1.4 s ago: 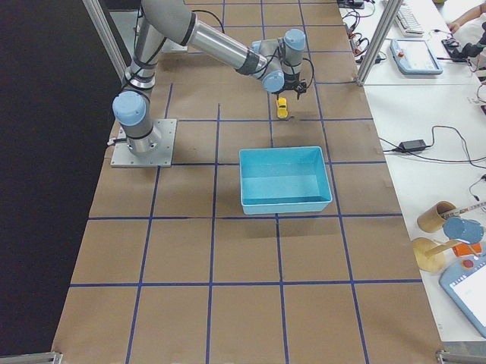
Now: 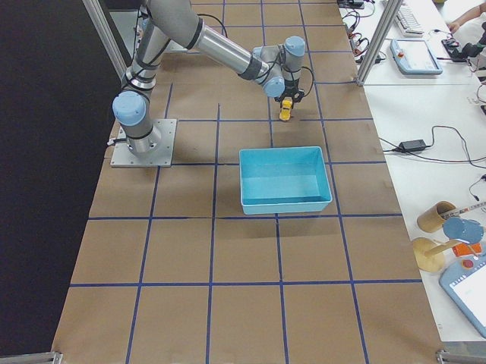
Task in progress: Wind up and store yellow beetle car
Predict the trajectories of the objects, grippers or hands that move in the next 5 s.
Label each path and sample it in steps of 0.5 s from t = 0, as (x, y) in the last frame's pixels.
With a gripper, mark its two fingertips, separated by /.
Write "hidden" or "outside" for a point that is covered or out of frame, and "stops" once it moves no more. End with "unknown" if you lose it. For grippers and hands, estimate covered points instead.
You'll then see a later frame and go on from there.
yellow toy beetle car: (286, 110) (293, 101) (296, 101) (291, 122) (286, 141) (282, 155) (277, 164) (272, 173) (268, 179) stops
robot's right gripper: (280, 107)/(292, 107) (289, 97)/(299, 98) (294, 95)/(304, 99) (289, 115)/(297, 121) (286, 135)/(289, 144) (285, 153)/(286, 163) (275, 165)/(277, 174) (269, 169)/(271, 179) (270, 173)/(272, 183) (273, 166)/(277, 184) (283, 147)/(287, 165)

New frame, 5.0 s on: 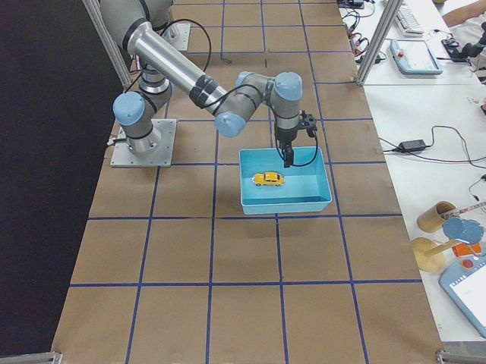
robot's right gripper: (283, 148)/(287, 166) (274, 96)/(275, 112) (265, 61)/(264, 76) (268, 55)/(267, 71) (268, 56)/(268, 71) (270, 58)/(270, 73) (270, 55)/(269, 70) (269, 55)/(269, 70) (269, 55)/(269, 70) (269, 56)/(269, 71) (275, 60)/(275, 75)

